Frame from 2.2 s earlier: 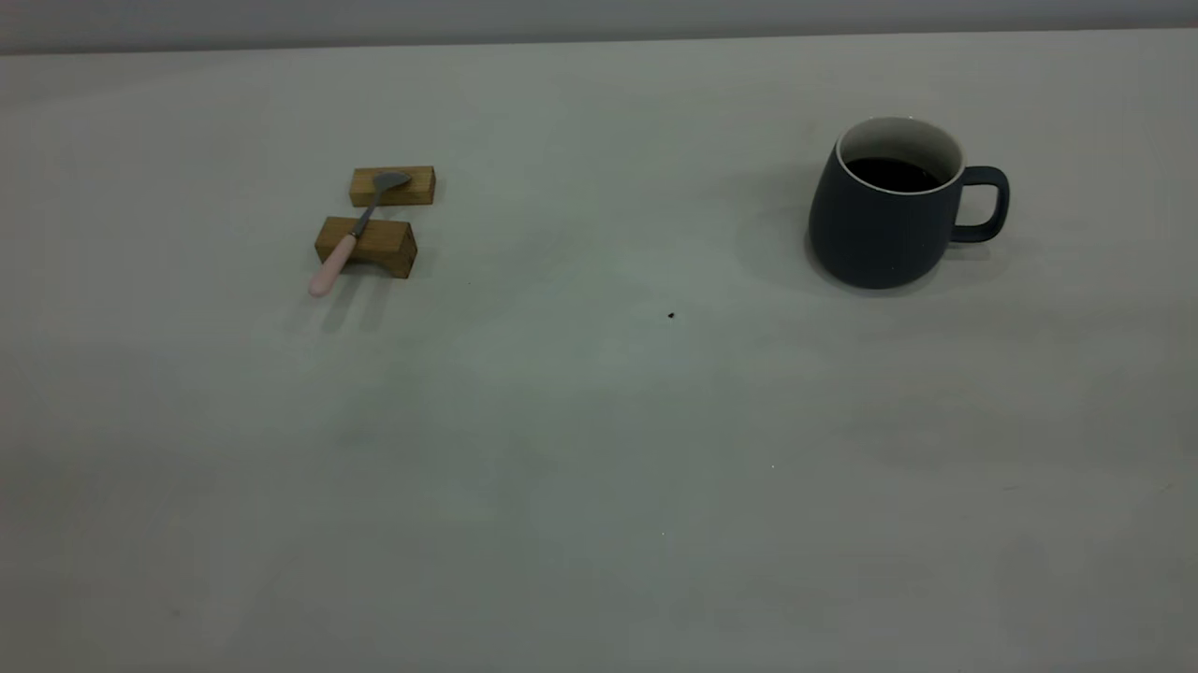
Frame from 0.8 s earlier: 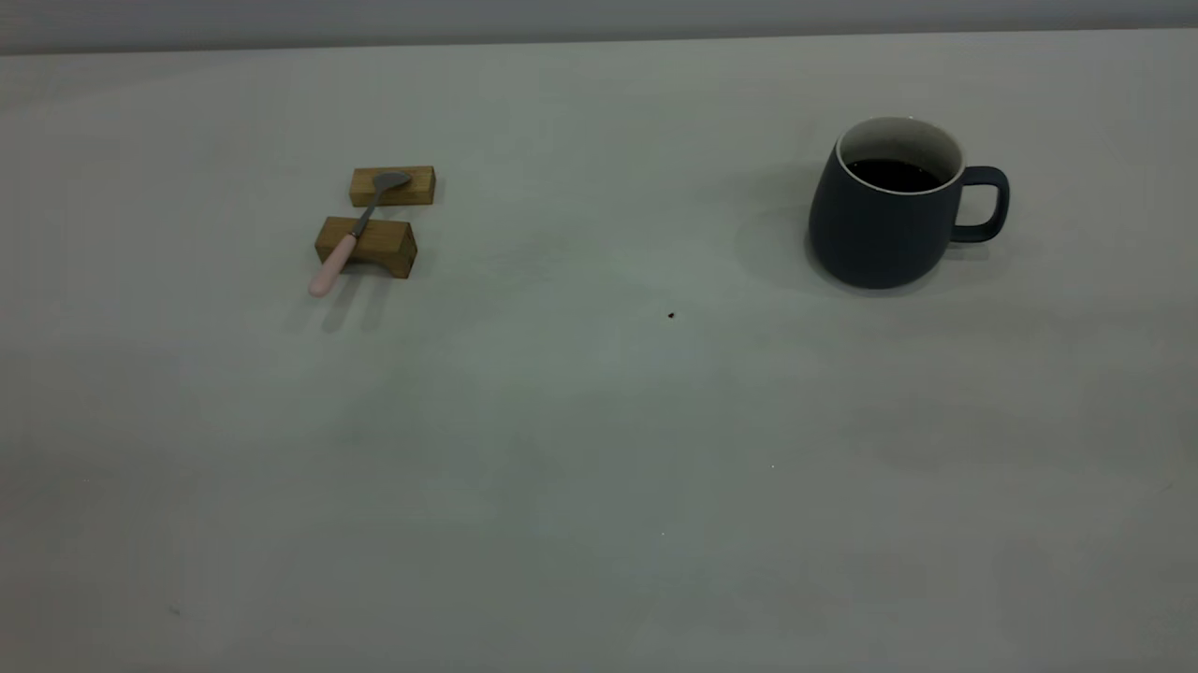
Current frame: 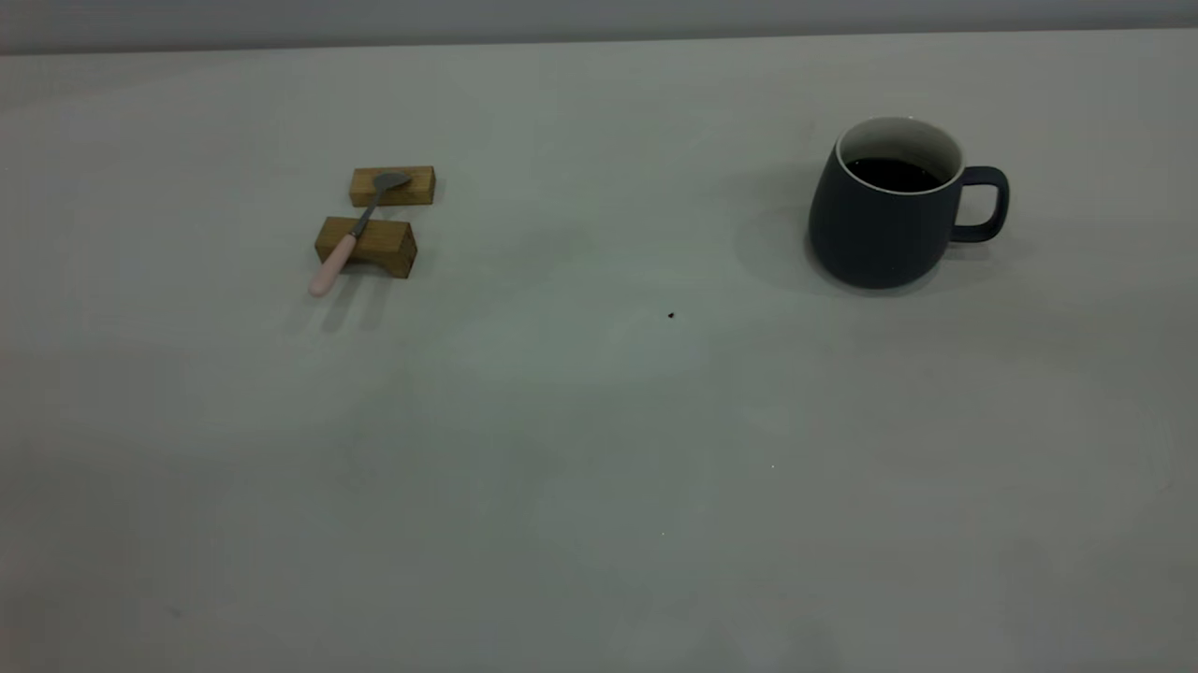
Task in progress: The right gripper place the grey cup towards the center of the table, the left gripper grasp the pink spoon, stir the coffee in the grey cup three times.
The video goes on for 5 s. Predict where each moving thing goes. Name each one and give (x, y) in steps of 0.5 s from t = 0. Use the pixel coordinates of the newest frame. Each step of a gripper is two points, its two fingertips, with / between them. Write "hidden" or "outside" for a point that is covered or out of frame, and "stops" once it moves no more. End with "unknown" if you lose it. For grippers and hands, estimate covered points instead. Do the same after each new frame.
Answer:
dark grey cup of coffee: (897, 202) (897, 202) (897, 202) (897, 202) (897, 202) (871, 197) (778, 200) (683, 213) (652, 212) (635, 211) (635, 211)
robot's right gripper: outside outside (1089, 140)/(1116, 81) (1066, 148)/(1057, 91) (990, 184)/(976, 131) (972, 216)/(961, 163) (855, 219)/(849, 166) (709, 227)/(705, 174) (686, 84)/(708, 46) outside outside

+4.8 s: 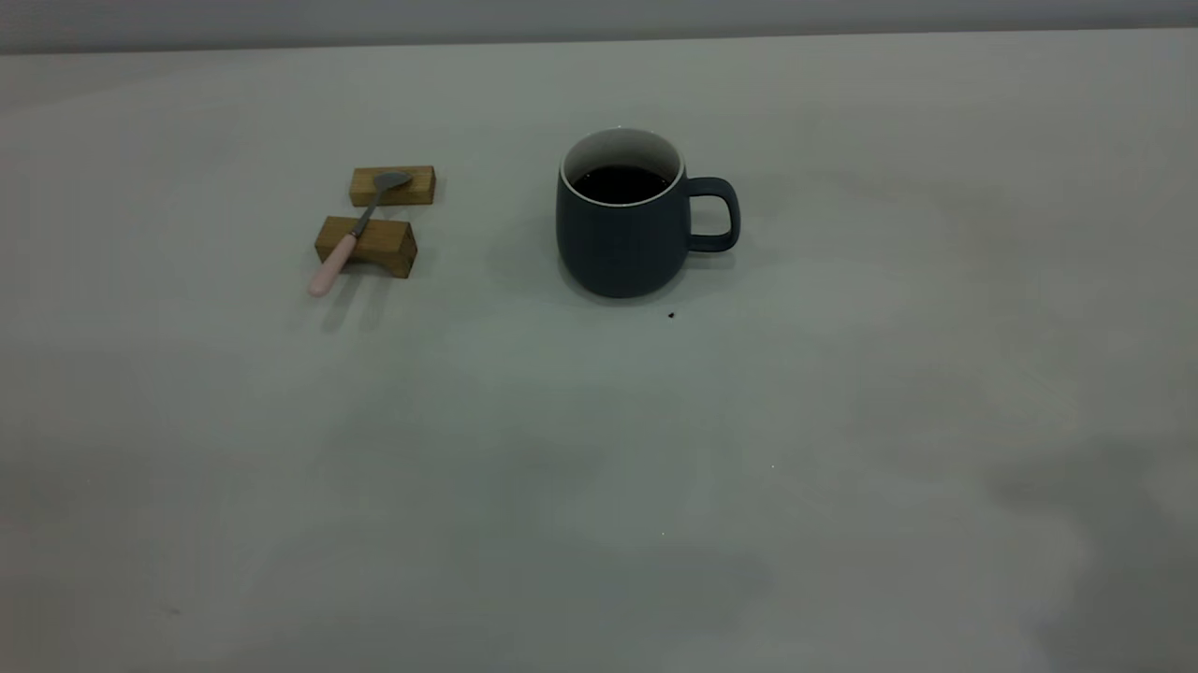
robot's left gripper: outside outside outside outside outside outside outside (177, 184)/(256, 178) (269, 228)/(340, 224) (299, 286)/(365, 282) (323, 294)/(339, 293)

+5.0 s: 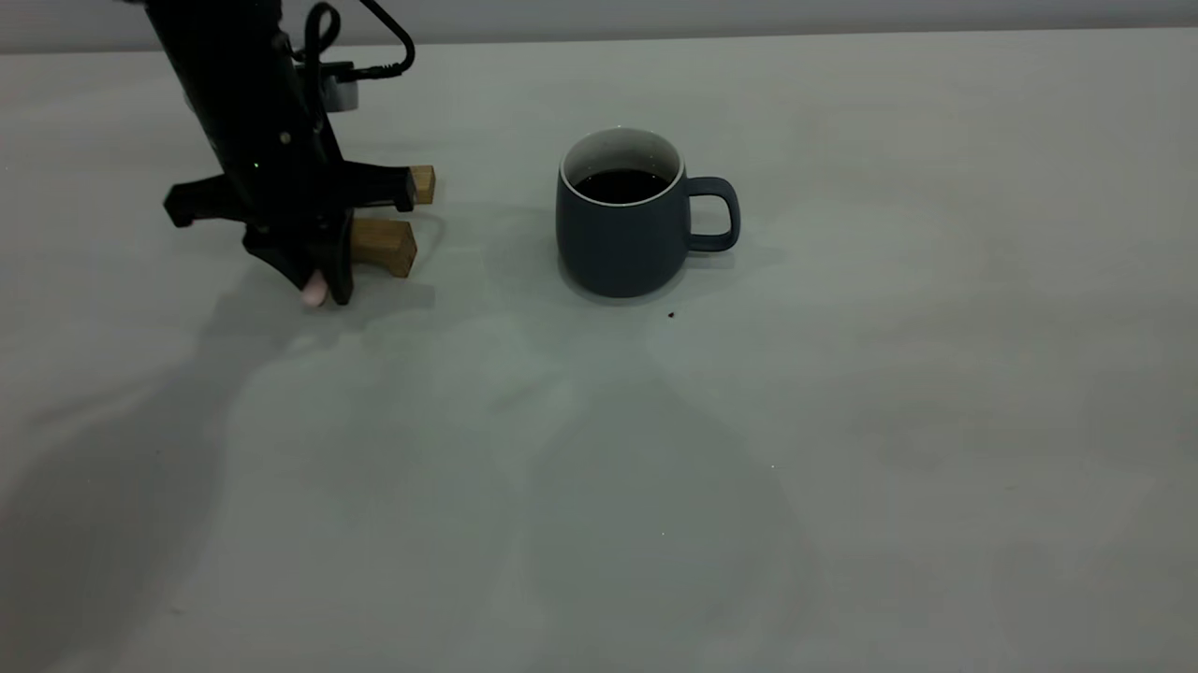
pink-handled spoon: (346, 241) (408, 47) (569, 24) (631, 64) (653, 136) (671, 132) (652, 136) (612, 146) (612, 146) (613, 146) (632, 154)
robot's left gripper: (326, 294)/(342, 293) (435, 81)/(450, 69) outside outside (699, 104)/(694, 98) (676, 69)/(670, 62) (707, 120)/(704, 113) (691, 79)/(686, 71) (725, 112)/(722, 104) (661, 111)/(657, 105) (695, 135)/(691, 128)

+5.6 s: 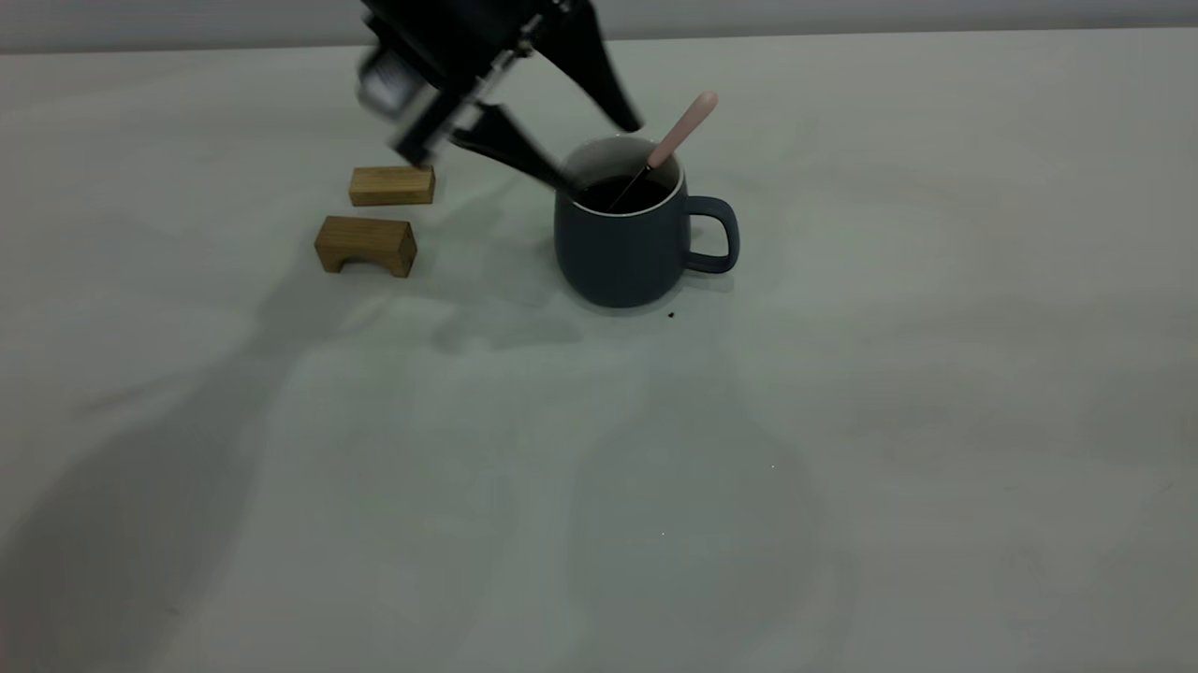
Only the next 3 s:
robot's left gripper: (579, 193)/(637, 124) outside outside outside outside outside outside

